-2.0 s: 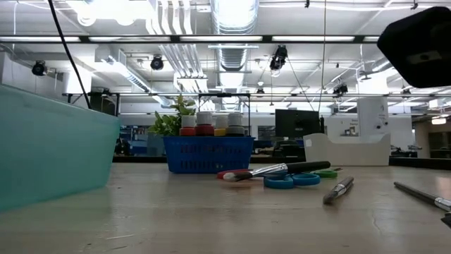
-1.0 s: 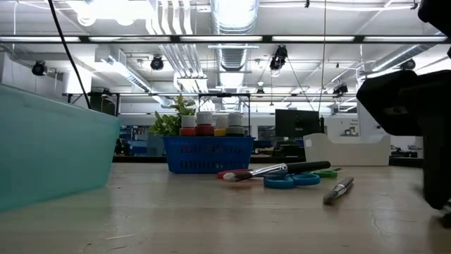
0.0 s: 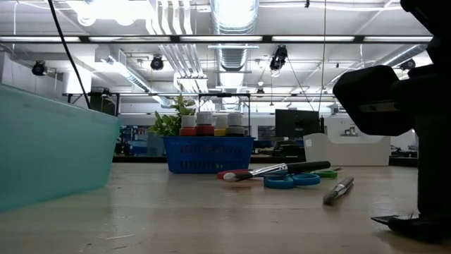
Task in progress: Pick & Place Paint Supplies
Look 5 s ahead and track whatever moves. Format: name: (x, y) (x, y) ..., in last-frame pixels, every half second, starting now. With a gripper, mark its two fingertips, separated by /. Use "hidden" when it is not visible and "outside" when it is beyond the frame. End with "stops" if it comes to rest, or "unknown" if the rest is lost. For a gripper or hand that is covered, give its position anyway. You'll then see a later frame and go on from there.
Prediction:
long black-bristled paintbrush: (416, 222) (411, 219) (406, 217) (402, 214) hidden hidden hidden (179, 14) (83, 29) (61, 65) (61, 74)
robot's right gripper: outside outside/(416, 206) outside/(374, 160) (447, 243)/(356, 207) (378, 240)/(370, 236) (380, 198)/(380, 198) outside outside outside outside outside

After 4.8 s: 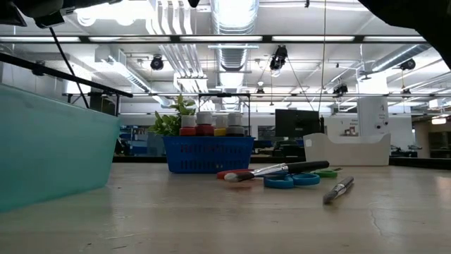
teal plastic caddy: (54, 147) (54, 147) (56, 147) (72, 146) (86, 145) (68, 138) (56, 145) (56, 145) (53, 145) (36, 148) (28, 148)
robot's left gripper: outside outside outside outside outside outside outside (126, 4)/outside (112, 81)/(111, 81) outside (86, 135)/(86, 135)
robot's right gripper: outside outside outside (83, 8)/(85, 12) (234, 116)/(208, 96) (137, 108)/(136, 108) (87, 83)/(87, 82) (271, 79)/(271, 79) (382, 16)/(381, 16) (402, 11)/(402, 11) (396, 5)/(395, 6)

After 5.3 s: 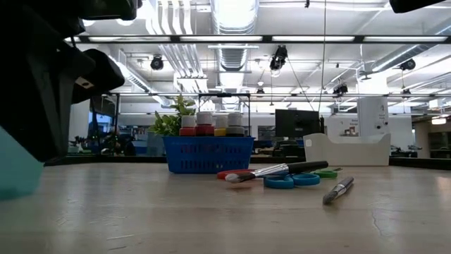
robot's left gripper: (55, 157)/(55, 157) (79, 100)/(79, 100) (172, 13)/outside (152, 24)/(104, 2) (136, 32)/(83, 14) (126, 36)/(69, 16) (121, 37)/(59, 16) (161, 13)/outside outside outside outside
robot's right gripper: (398, 5)/(397, 5) (397, 5)/(397, 5) (360, 68)/(360, 68) (305, 116)/(289, 110) (267, 153)/(251, 143) (236, 189)/(221, 175) (232, 185)/(231, 185) outside outside outside outside

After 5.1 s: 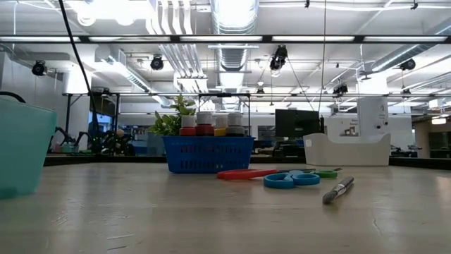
teal plastic caddy: (24, 148) (24, 148) (24, 148) (14, 147) stops
white-tipped black paintbrush: hidden (227, 13) (45, 67) hidden hidden hidden hidden hidden hidden hidden hidden
small grey-bristled paintbrush: (339, 190) (339, 190) (339, 190) (339, 190) (339, 190) (339, 190) (339, 190) (339, 190) (339, 190) hidden (319, 193)
blue scissors: (291, 180) (291, 180) (291, 180) (291, 180) (291, 180) (291, 180) (291, 180) (291, 180) (291, 180) (287, 180) (278, 179)
robot's left gripper: outside outside (84, 32)/(71, 25) outside outside outside (218, 55)/(219, 43) (319, 125)/(336, 119) (326, 173)/(347, 173) (329, 207)/(353, 209) (313, 213)/(313, 213)

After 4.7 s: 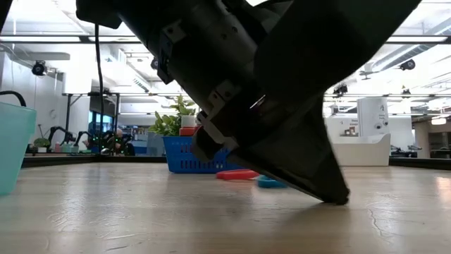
blue scissors: (284, 180) (273, 179) stops
robot's left gripper: (320, 214)/(330, 215) (307, 193)/(307, 193) outside outside outside outside (211, 11)/(212, 7) (270, 103)/(273, 103) (240, 93)/(233, 92) (203, 58)/(185, 53) (192, 75)/(172, 73)
robot's right gripper: outside outside outside outside outside outside outside outside (416, 69)/(411, 69) (331, 121)/(326, 121) (310, 151)/(298, 142)

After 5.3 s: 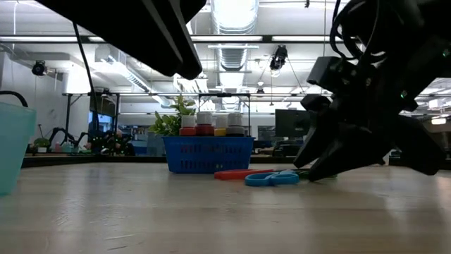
blue scissors: (273, 179) (273, 179) (269, 172) (265, 165) (262, 160) (262, 160) (262, 160) (262, 160) (261, 160) (263, 169) (267, 182)
red scissors: (251, 174) (251, 174) (254, 159) (257, 145) (258, 137) (250, 155) (248, 159) (247, 159) (247, 159) (247, 166) (247, 176)
robot's left gripper: (195, 73)/(176, 69) (198, 70)/(179, 65) (198, 70)/(179, 66) (198, 70)/(179, 66) (197, 69)/(177, 65) (197, 69)/(177, 65) (191, 93)/(171, 92) (194, 90)/(173, 88) stops
robot's right gripper: (307, 179)/(296, 168) (300, 179)/(291, 168) (299, 180)/(295, 176) (300, 178)/(300, 177) (302, 174)/(300, 173) (301, 173)/(300, 173) (303, 174)/(300, 172) (302, 173)/(301, 173) (302, 173)/(302, 173) (302, 173)/(301, 172) (305, 175)/(298, 170)

